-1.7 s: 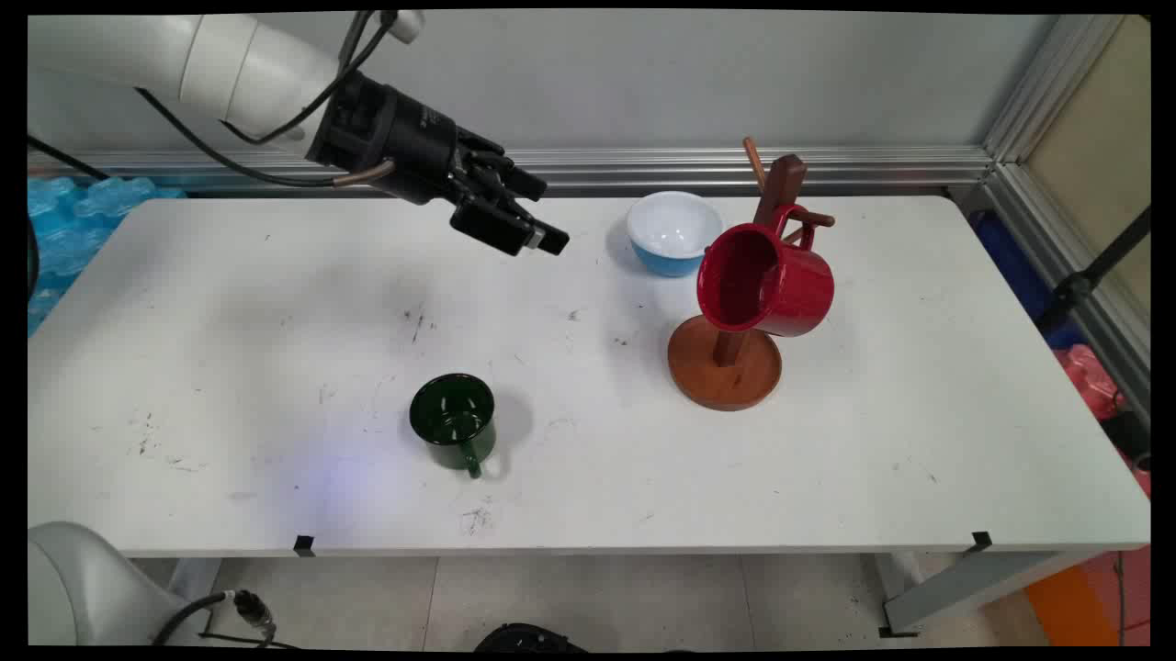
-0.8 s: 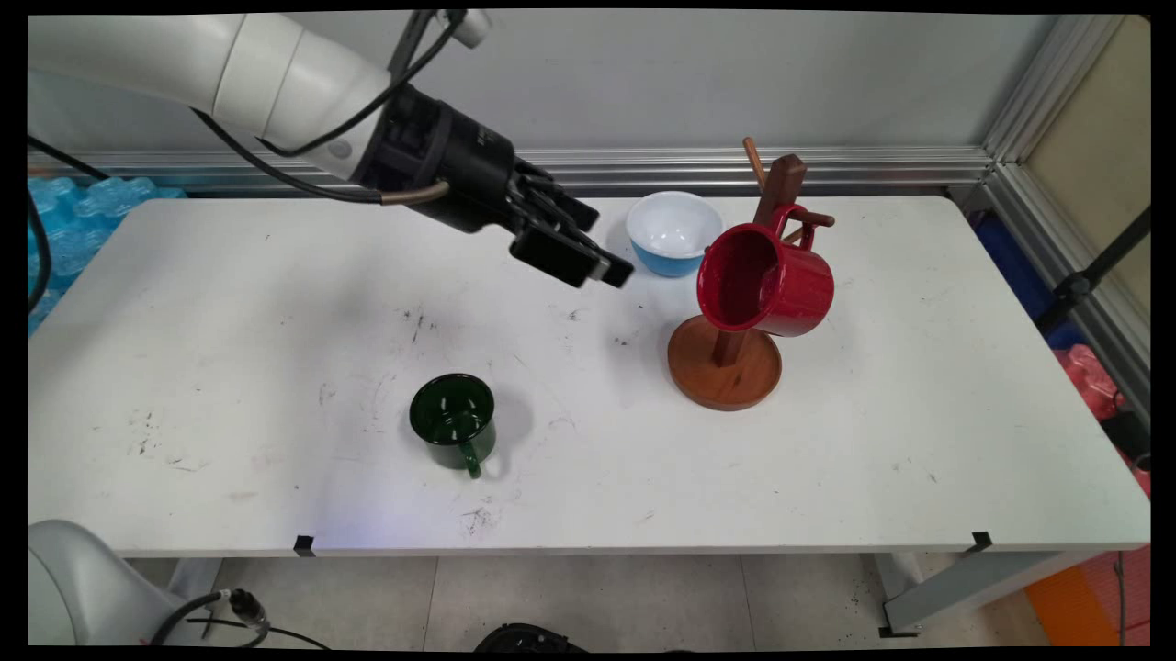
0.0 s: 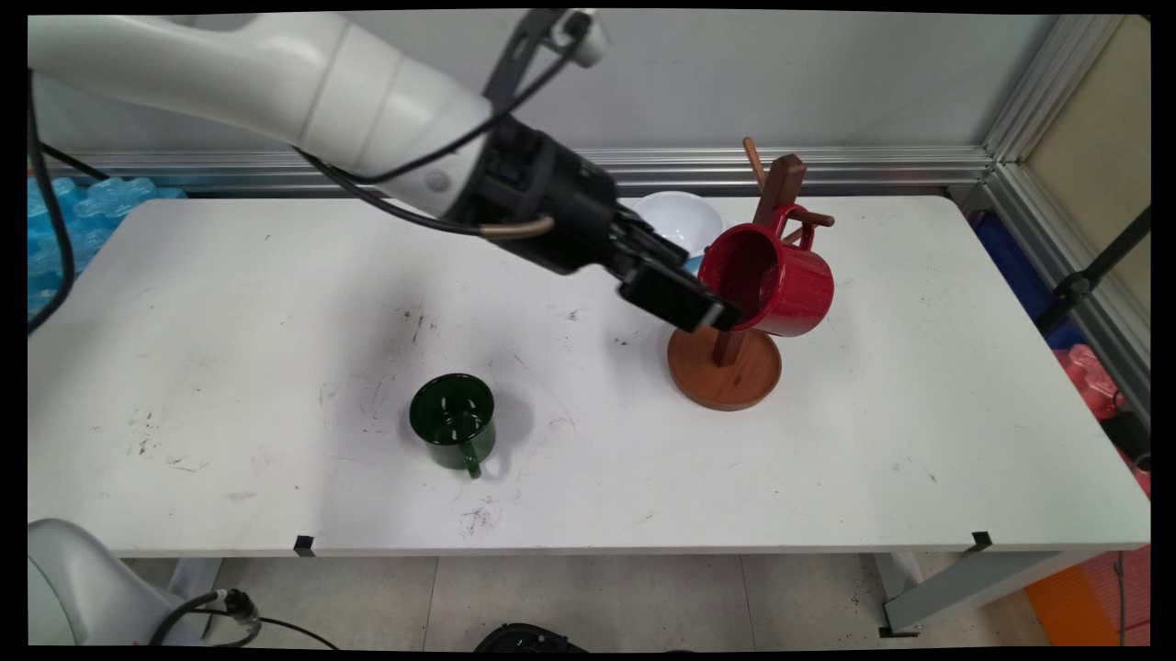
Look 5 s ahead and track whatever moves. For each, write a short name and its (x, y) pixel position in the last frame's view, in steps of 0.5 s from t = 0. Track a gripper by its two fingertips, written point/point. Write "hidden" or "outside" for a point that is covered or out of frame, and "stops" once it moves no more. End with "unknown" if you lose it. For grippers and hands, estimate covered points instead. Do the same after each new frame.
black robot gripper: (735, 321)/(691, 261) (807, 328)/(758, 268) (841, 338)/(791, 276) (857, 344)/(807, 286) (849, 340)/(812, 301) (832, 329)/(814, 313) (819, 321)/(804, 306) (807, 308)/(793, 295) (809, 304)/(795, 291) (815, 305)/(801, 291) (822, 320)/(807, 305)

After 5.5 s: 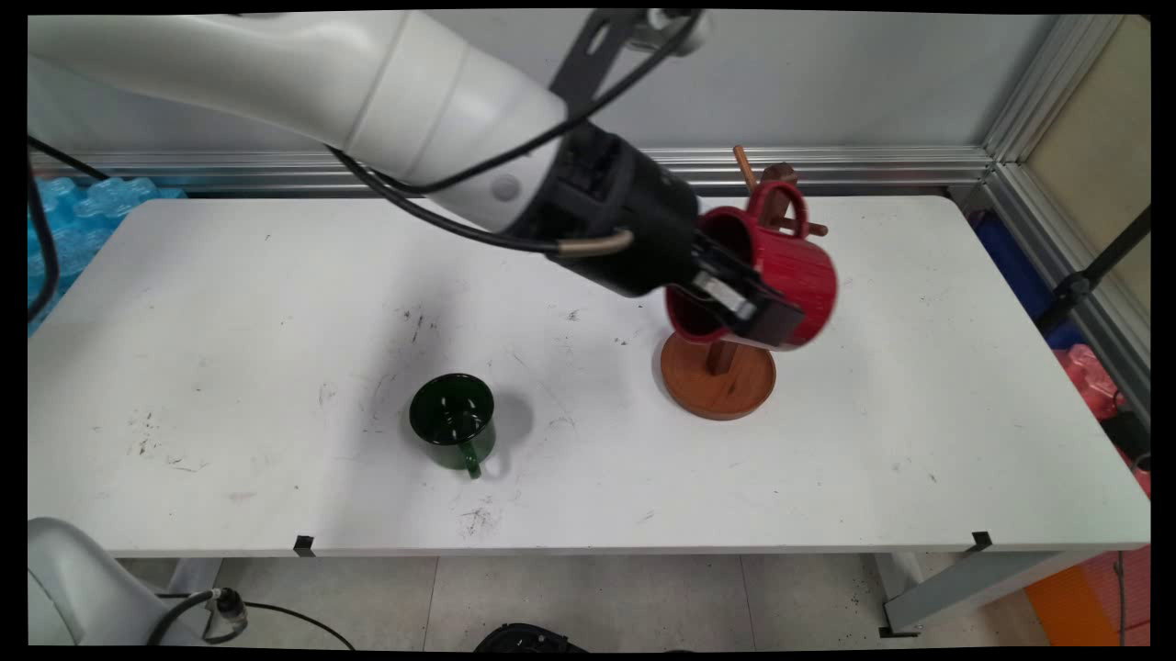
red mug: (753, 274) (671, 252) (588, 231) (526, 211) (498, 227) (474, 246) (457, 282) (457, 296) (463, 297) (461, 305) (455, 313)
black robot gripper: (790, 327)/(777, 310) (701, 302)/(692, 287) (612, 277)/(606, 264) (543, 253)/(539, 242) (515, 270)/(513, 258) (490, 290)/(490, 277) (475, 324)/(475, 311) (471, 338)/(471, 325) (470, 339)/(470, 326) (463, 346)/(465, 333) (456, 352)/(458, 335)

